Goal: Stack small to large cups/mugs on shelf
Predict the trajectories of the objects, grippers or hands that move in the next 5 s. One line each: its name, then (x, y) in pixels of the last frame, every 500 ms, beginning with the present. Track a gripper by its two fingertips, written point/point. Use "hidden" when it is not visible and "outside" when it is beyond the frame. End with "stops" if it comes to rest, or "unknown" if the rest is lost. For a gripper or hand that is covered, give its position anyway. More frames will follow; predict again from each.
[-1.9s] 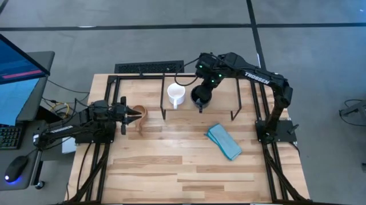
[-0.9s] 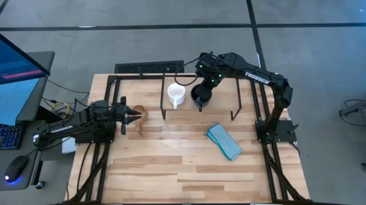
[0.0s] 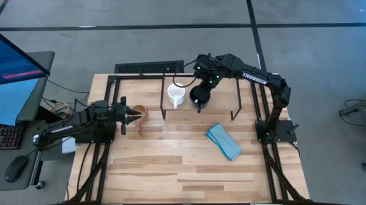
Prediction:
robot's right gripper: (202, 90)/(203, 88) (201, 90)/(202, 89) (201, 91)/(203, 88) (201, 89)/(204, 85) (200, 88)/(203, 84) (200, 87)/(203, 83) (200, 87)/(203, 83) (200, 88)/(204, 83) (200, 87)/(205, 81) (204, 76)/(209, 69) (215, 79)/(220, 70)

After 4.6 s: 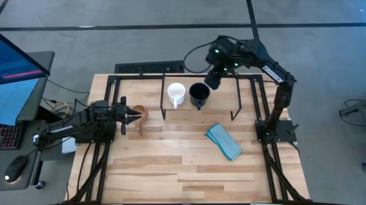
robot's left gripper: (142, 114)/(142, 116) (142, 113)/(142, 116) (142, 113)/(142, 116) (142, 113)/(142, 116) (142, 113)/(142, 115) (142, 113)/(142, 115) (142, 112)/(142, 115) (142, 110)/(142, 113) (141, 108)/(141, 110) (141, 107)/(141, 109) (142, 105)/(142, 108)
robot's right gripper: (207, 79)/(212, 71) (219, 79)/(223, 69) (227, 82)/(233, 72) (230, 104)/(233, 95) (227, 119)/(229, 110) (236, 115)/(236, 107) (233, 115)/(234, 107) (233, 115)/(234, 107) (233, 115)/(234, 107) (232, 116)/(234, 108) (233, 109)/(236, 101)

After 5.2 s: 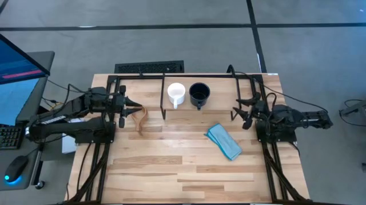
wooden cup: (139, 117) (139, 117) (139, 117) (139, 117) (139, 117) (139, 117) (139, 116) (138, 116) (140, 121) (144, 130) (144, 136)
robot's left gripper: (142, 105)/(142, 108) (141, 106)/(141, 109) (140, 103)/(140, 105) (139, 102)/(140, 104) (139, 103)/(139, 105) (136, 100)/(137, 103) (137, 102)/(137, 104) (136, 106)/(137, 108) (137, 109)/(137, 109) (143, 122)/(143, 122) (144, 125)/(144, 126)

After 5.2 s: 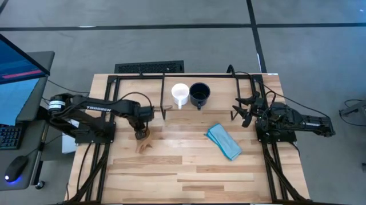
wooden cup: (144, 137) (146, 146) (165, 142) (178, 142) (185, 145) (186, 149) (186, 152) stops
robot's left gripper: (142, 128)/(142, 128) (149, 138)/(149, 138) (163, 131)/(163, 131) (175, 132)/(175, 133) (181, 134)/(181, 134) (180, 140)/(180, 140) (183, 143)/(183, 144) (184, 142)/(185, 145) (187, 142)/(188, 144) (186, 140)/(188, 143) (190, 135)/(193, 144)
robot's right gripper: (233, 106)/(236, 99) (233, 106)/(236, 99) (232, 108)/(234, 101) (232, 111)/(233, 103) (231, 115)/(232, 107) stops

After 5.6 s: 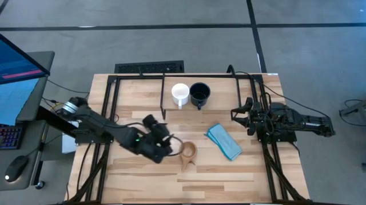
robot's left gripper: (169, 124)/(175, 133) (158, 128)/(160, 139) (151, 126)/(150, 137) (151, 129)/(149, 140) (146, 125)/(143, 136) stops
robot's right gripper: (232, 118)/(231, 110) (232, 117)/(232, 109) (234, 115)/(233, 107) (234, 115)/(234, 106) (234, 114)/(234, 106) (229, 114)/(229, 106) (223, 119)/(223, 110) (210, 126)/(210, 117) (196, 140)/(196, 130) (186, 145)/(187, 136) (189, 146)/(191, 138)

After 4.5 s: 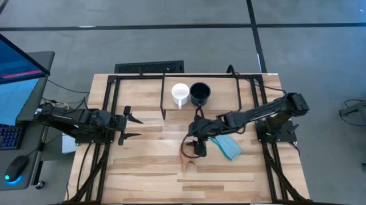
wooden cup: (188, 154) (188, 154) (188, 153) (189, 152) (191, 151) (196, 146) (207, 135) (218, 116) (222, 104) (223, 98) (220, 96)
robot's right gripper: (186, 145)/(187, 136) (189, 146)/(191, 138) (188, 145)/(190, 137) (189, 144)/(190, 139) (190, 143)/(190, 142) (194, 140)/(194, 138) (203, 126)/(204, 125) (220, 105)/(220, 104) (222, 92)/(222, 91) (223, 87)/(223, 85) (220, 87)/(220, 86)

